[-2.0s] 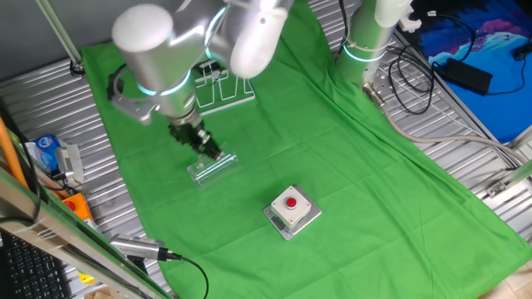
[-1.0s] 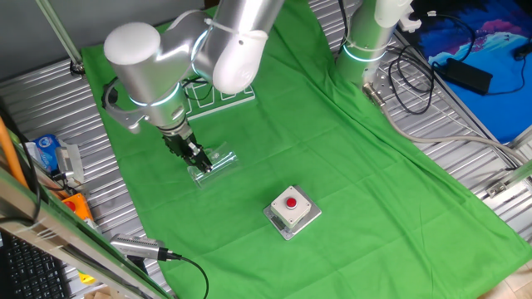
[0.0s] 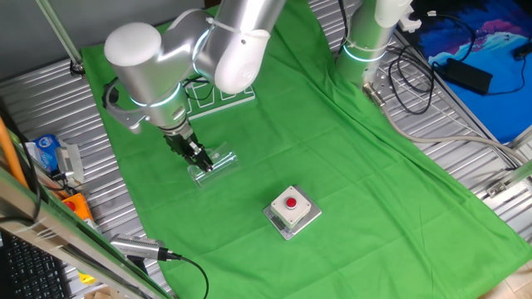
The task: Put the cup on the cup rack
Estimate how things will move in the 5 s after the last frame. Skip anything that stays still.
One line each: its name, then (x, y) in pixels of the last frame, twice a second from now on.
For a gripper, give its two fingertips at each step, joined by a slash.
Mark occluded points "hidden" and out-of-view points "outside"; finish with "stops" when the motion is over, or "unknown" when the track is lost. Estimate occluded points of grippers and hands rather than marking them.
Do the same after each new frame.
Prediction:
gripper: (208, 171)/(182, 153) (208, 174)/(182, 155) (205, 188)/(180, 167) (203, 189)/(180, 169) (202, 189)/(181, 171) (201, 190)/(183, 174) (200, 189)/(182, 173) (201, 191)/(181, 168) (203, 191)/(184, 168) (203, 191)/(187, 170) (203, 191)/(189, 174)

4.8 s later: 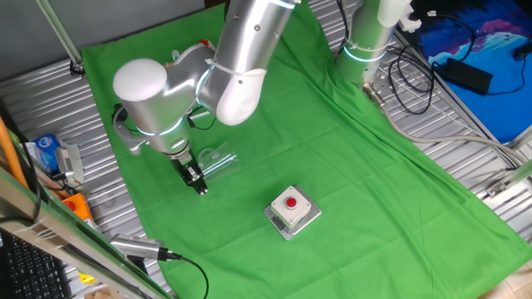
clear glass mug: (213, 166) (213, 165) (207, 154) (199, 139) (185, 120) (174, 108) (164, 101) (165, 95) stops
gripper: (203, 192)/(188, 174) (203, 191)/(189, 174) (202, 188)/(187, 172) (192, 173)/(174, 159) (178, 151)/(155, 140) (172, 141)/(145, 133) (171, 131)/(143, 125) (174, 125)/(146, 119) stops

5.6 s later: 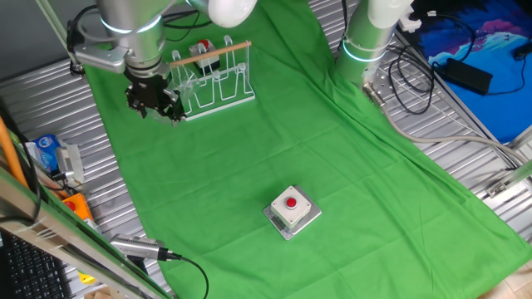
clear glass mug: (171, 98) (171, 98) (169, 96) (166, 93) (164, 90) stops
gripper: (175, 124)/(148, 117) (174, 125)/(148, 117) (174, 122)/(147, 115) (172, 119)/(143, 112) (171, 119)/(141, 113) (171, 113)/(142, 107) (172, 110)/(143, 103) (172, 110)/(143, 103) (171, 109)/(142, 102) (170, 111)/(142, 104) (173, 114)/(144, 108)

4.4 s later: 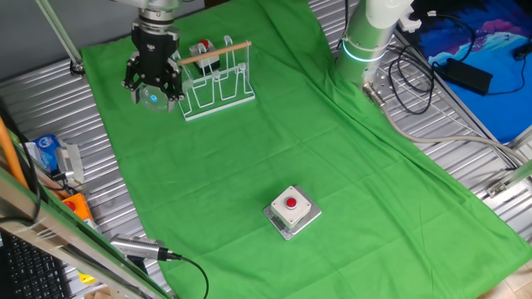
clear glass mug: (164, 85) (166, 87) (168, 88) (169, 89) (171, 90) (172, 90) (172, 90) (173, 90) (173, 90) (174, 91) (175, 106)
gripper: (169, 110)/(141, 103) (172, 114)/(144, 107) (175, 114)/(147, 107) (176, 116)/(149, 109) (178, 114)/(151, 107) (179, 115)/(152, 108) stops

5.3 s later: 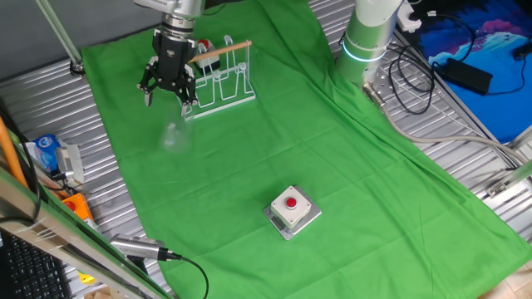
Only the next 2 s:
clear glass mug: (176, 130) (166, 138) stops

